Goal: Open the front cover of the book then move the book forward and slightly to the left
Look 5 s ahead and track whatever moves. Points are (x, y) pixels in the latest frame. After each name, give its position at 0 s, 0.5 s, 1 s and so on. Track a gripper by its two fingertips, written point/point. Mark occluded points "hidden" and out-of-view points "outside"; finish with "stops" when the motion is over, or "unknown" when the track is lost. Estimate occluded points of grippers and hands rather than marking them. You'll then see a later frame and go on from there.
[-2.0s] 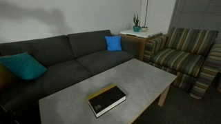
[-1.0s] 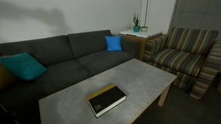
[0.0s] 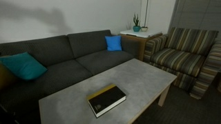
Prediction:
gripper: outside outside outside outside outside outside outside (62, 44)/(39, 39) (64, 45)/(40, 39) (85, 66)/(67, 58) (99, 77)/(82, 69)

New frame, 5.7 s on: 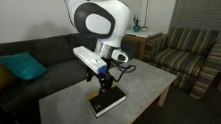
gripper: (101, 93)/(90, 82) (107, 100)/(98, 87) (109, 103)/(99, 91) (121, 105)/(109, 95) (127, 106)/(116, 97) (128, 110)/(119, 100) (128, 113)/(118, 103) (122, 110)/(118, 105) (115, 105)/(115, 105) (114, 104)/(114, 104) (114, 100)/(114, 100)

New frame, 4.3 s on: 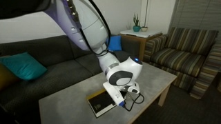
black and yellow hardcover book: (106, 101) (106, 100) (105, 99) (105, 98) (103, 97) (102, 94) (101, 93) (101, 92) stops
gripper: (114, 105)/(114, 104) (114, 102)/(114, 102) (114, 96)/(114, 96) (109, 92)/(109, 92) (104, 86)/(104, 86) (99, 79)/(99, 79) (92, 81)/(92, 81) (86, 82)/(86, 81) (81, 82)/(81, 82) (85, 82)/(84, 82) (91, 79)/(91, 79)

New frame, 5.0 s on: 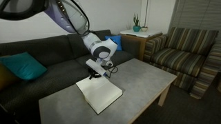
gripper: (91, 79)/(91, 79) (97, 80)/(97, 80) (105, 80)/(105, 80) (109, 79)/(109, 79) (108, 80)/(108, 80) (108, 80)/(108, 80) (108, 80)/(108, 80) (110, 79)/(110, 79) (110, 78)/(110, 78) (103, 79)/(103, 79) (96, 83)/(96, 83)

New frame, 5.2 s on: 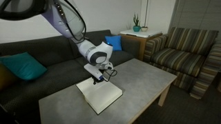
black and yellow hardcover book: (99, 92) (99, 92) (99, 92) (99, 92) (99, 92) (100, 92) (101, 91) (102, 90) (104, 88) stops
gripper: (95, 84)/(95, 84) (93, 84)/(93, 84) (84, 91)/(84, 91) (83, 101)/(83, 100) (88, 105)/(88, 105) (90, 105)/(90, 105) (91, 104)/(91, 104) (92, 102)/(92, 102) (94, 100)/(94, 100) stops

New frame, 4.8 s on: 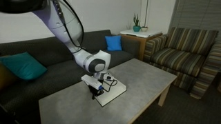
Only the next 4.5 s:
gripper: (94, 99)/(94, 99) (94, 99)/(94, 99) (94, 99)/(94, 99) (93, 96)/(93, 96) (99, 91)/(99, 91) (110, 95)/(110, 95) (117, 100)/(117, 100) (115, 100)/(115, 100) (110, 99)/(110, 99) (107, 97)/(107, 97)

